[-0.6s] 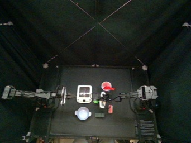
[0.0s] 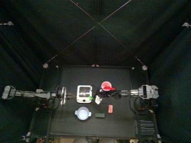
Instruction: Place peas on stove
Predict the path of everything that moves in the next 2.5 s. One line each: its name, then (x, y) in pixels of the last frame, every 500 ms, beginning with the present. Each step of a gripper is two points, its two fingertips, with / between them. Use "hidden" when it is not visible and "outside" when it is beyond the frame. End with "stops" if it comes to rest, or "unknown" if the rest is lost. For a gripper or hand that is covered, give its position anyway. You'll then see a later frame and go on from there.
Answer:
green toy pea pod: (91, 98) (87, 89) (83, 89) (82, 91) (82, 92) (81, 93)
right gripper: (89, 96)/(90, 99) (87, 88)/(86, 90) (83, 89)/(81, 91) (83, 90)/(81, 93) (83, 92)/(80, 94) (83, 93)/(80, 95)

